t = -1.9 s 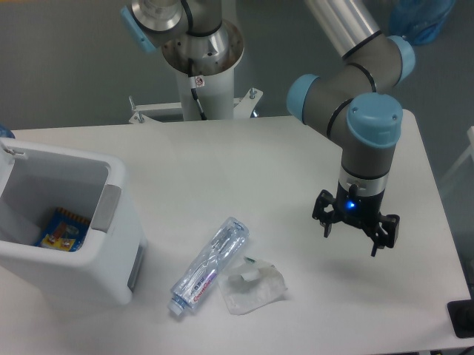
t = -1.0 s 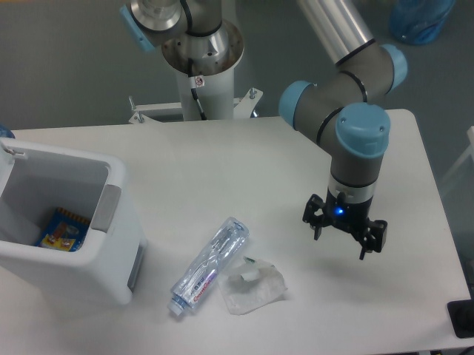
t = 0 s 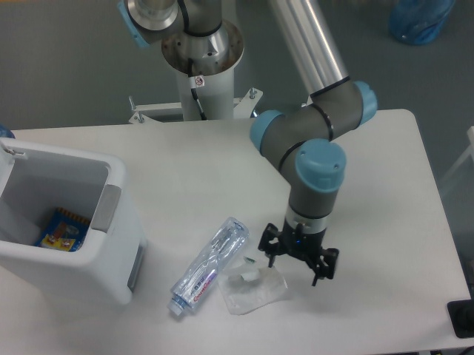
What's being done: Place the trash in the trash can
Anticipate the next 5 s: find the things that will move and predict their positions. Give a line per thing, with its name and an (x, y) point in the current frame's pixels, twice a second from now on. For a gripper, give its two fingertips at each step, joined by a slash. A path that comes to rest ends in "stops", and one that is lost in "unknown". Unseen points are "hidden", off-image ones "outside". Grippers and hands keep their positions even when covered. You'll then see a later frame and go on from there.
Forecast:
translucent white plastic bag: (253, 287) (253, 287) (253, 291) (256, 304) (245, 317) (190, 309) (82, 253) (44, 225) (80, 233) stops
gripper: (316, 283)/(275, 266) (278, 280)/(242, 261) (249, 276)/(247, 275) (251, 282)/(251, 282) (245, 307)/(245, 307) (193, 292)/(193, 292) (77, 229)/(77, 229) (5, 196)/outside (51, 208)/(5, 174) (176, 247)/(122, 223) (238, 306)/(189, 286)

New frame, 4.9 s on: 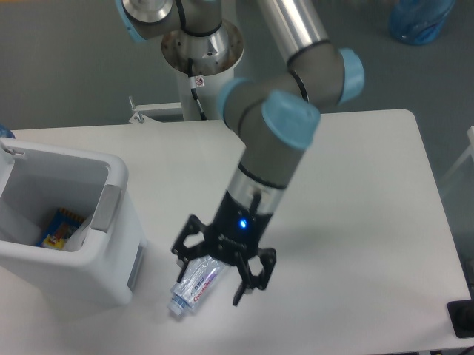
clear plastic bottle: (210, 266) (210, 266) (210, 266) (210, 266) (210, 267) (211, 267) (212, 270) (211, 279) (208, 292) (152, 268) (80, 235)
gripper: (234, 300)/(183, 280) (252, 313)/(207, 295) (234, 303)/(194, 285) (221, 297)/(183, 279) (217, 298)/(181, 281) (214, 299)/(186, 286) (200, 296)/(198, 295) (202, 309)/(200, 308) (197, 330)/(195, 329) (159, 323)/(156, 322) (45, 277)/(39, 274)

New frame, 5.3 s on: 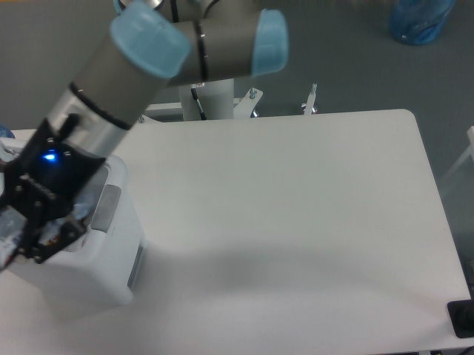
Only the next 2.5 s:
clear plastic bottle: (41, 218) (30, 223) hidden (90, 210) stops
gripper: outside outside (41, 279)/outside (222, 299)/(165, 269) (344, 304)/(291, 283) unknown

